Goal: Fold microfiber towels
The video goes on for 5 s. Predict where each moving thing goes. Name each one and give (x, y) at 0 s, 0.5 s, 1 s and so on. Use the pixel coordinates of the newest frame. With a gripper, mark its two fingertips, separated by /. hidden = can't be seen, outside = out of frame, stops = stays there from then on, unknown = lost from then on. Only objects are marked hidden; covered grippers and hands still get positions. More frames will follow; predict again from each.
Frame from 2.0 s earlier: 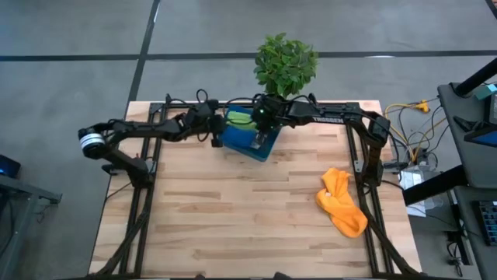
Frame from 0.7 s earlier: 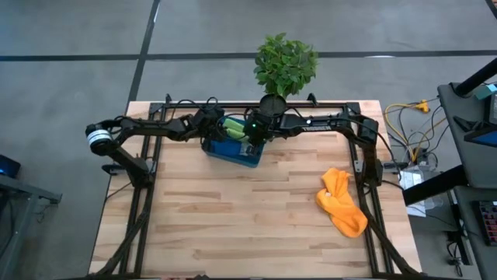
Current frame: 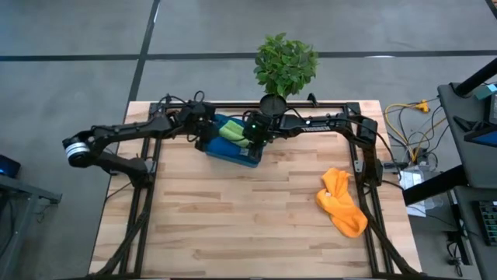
robot's left gripper: (221, 122)/(219, 133) (230, 131)/(230, 131) (226, 132)/(226, 132) (224, 127)/(224, 127) (220, 133)/(220, 133) (218, 134)/(218, 134) (219, 127)/(219, 127) (226, 128)/(226, 129) (228, 127)/(226, 136) (224, 121)/(223, 132) (205, 125)/(205, 135)
robot's right gripper: (247, 147)/(249, 141) (244, 146)/(246, 141) (246, 144)/(248, 140) (246, 142)/(248, 138) (239, 149)/(240, 147) (242, 151)/(242, 151) (244, 144)/(244, 144) (240, 135)/(241, 133) (243, 140)/(246, 132) (245, 138)/(247, 130) (256, 149)/(259, 140)

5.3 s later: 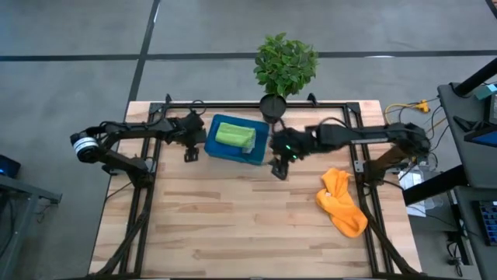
teal plastic bin: (237, 139) (241, 139) (247, 139) stops
green microfiber towel: (235, 135) (239, 135) (244, 135) (245, 135) stops
robot's left gripper: (197, 138)/(198, 148) (210, 145)/(212, 154) (216, 147)/(217, 157) (216, 147)/(217, 157) (219, 143)/(220, 153) stops
robot's right gripper: (268, 162)/(272, 153) (298, 171)/(303, 165) (310, 170)/(316, 167) (323, 170)/(331, 171) (306, 163)/(313, 165) (310, 170)/(318, 175) (332, 186)/(342, 190) (342, 189)/(351, 193) (341, 185)/(348, 189) (340, 187)/(347, 190) (340, 188)/(340, 188)

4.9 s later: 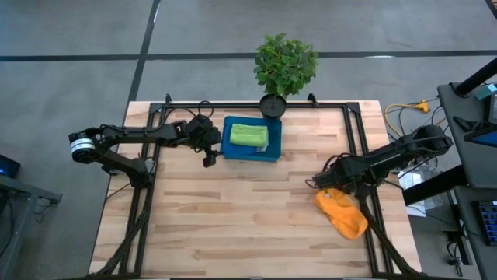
orange microfiber towel: (341, 207) (307, 183) (281, 162) (278, 164) (273, 170) (273, 175) (273, 176) (274, 176) (274, 172) (277, 172) (284, 173)
robot's left gripper: (222, 142)/(223, 152) (223, 140)/(224, 150) (225, 129)/(227, 140) (233, 131)/(233, 139) (251, 150)/(250, 161) (257, 156)/(256, 166) (256, 162)/(256, 163) (249, 162)/(249, 162) (250, 168)/(250, 168) (238, 187)/(239, 190) (251, 178)/(255, 178)
robot's right gripper: (341, 189)/(343, 190) (321, 173)/(321, 173) (289, 159)/(289, 159) (280, 159)/(280, 159) (277, 165)/(277, 165) (275, 170)/(275, 170) (276, 171)/(276, 171) (276, 173)/(276, 173) (279, 161)/(279, 161) (287, 164)/(287, 164) (300, 166)/(300, 166)

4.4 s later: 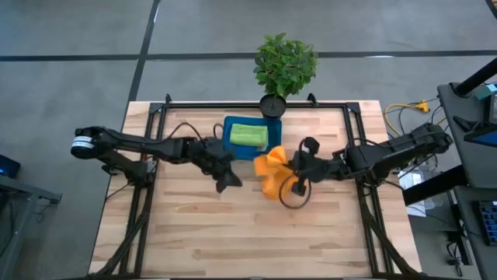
orange microfiber towel: (276, 172) (283, 173) (290, 174) (292, 179) (293, 180) (294, 181) (294, 181) (295, 181) (294, 181) (293, 185) (288, 184)
robot's left gripper: (242, 182)/(243, 183) (248, 183)/(251, 184) (259, 170)/(262, 165) (265, 170)/(268, 160) (266, 183)/(269, 175) (264, 179)/(266, 170) (271, 179)/(273, 170) (276, 180)/(277, 178) (276, 176)/(276, 176) (270, 165)/(270, 165) (265, 164)/(265, 164)
robot's right gripper: (283, 164)/(283, 164) (298, 165)/(298, 165) (303, 163)/(303, 163) (293, 170)/(293, 170) (289, 171)/(289, 171) (289, 172)/(289, 172) (288, 172)/(288, 172) (288, 172)/(288, 172) (289, 172)/(289, 172) (296, 184)/(296, 184) (292, 177)/(292, 177)

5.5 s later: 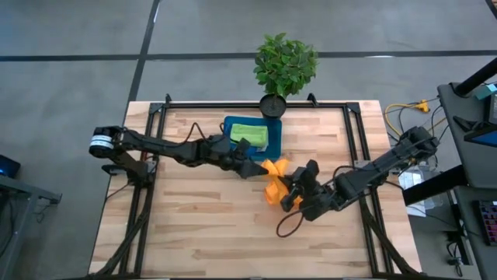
orange microfiber towel: (279, 183) (276, 189) (276, 188) (274, 187) (272, 187) (272, 181) (265, 189) (265, 219) (271, 240) (275, 233) (276, 228)
robot's left gripper: (267, 170)/(268, 171) (266, 172)/(269, 174) (265, 171)/(269, 174) (270, 172)/(271, 172) (264, 176)/(264, 176) (243, 174)/(243, 174) (216, 183)/(216, 183) (192, 235)/(192, 235) (219, 207)/(219, 207) (235, 197)/(235, 197) (241, 179)/(241, 181)
robot's right gripper: (280, 175)/(280, 175) (271, 181)/(271, 181) (273, 179)/(273, 179) (273, 179)/(273, 179) (273, 179)/(273, 179) (284, 174)/(284, 174) (300, 173)/(300, 173) (302, 225)/(302, 225) (309, 215)/(309, 215) (306, 204)/(306, 203) (304, 194)/(308, 191)

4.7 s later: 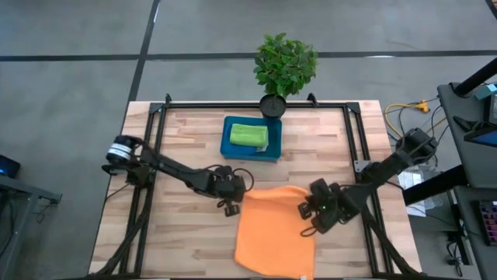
orange microfiber towel: (276, 231) (276, 226) (276, 226) (279, 221) (281, 217) (278, 216) (270, 217) (262, 218) stops
robot's left gripper: (238, 192)/(238, 192) (241, 170)/(244, 176) (254, 188)/(254, 193) (250, 205)/(250, 205) (249, 206)/(249, 207) (246, 212)/(246, 212) (234, 202)/(234, 202) (241, 191)/(241, 191) stops
robot's right gripper: (306, 198)/(306, 198) (300, 190)/(307, 186) (296, 183)/(296, 182) (300, 182)/(300, 182) (300, 177)/(300, 177) (303, 181)/(303, 181) (290, 185)/(290, 185) (299, 179)/(299, 179) (287, 180)/(287, 180) (278, 183)/(278, 183) (267, 181)/(267, 181)

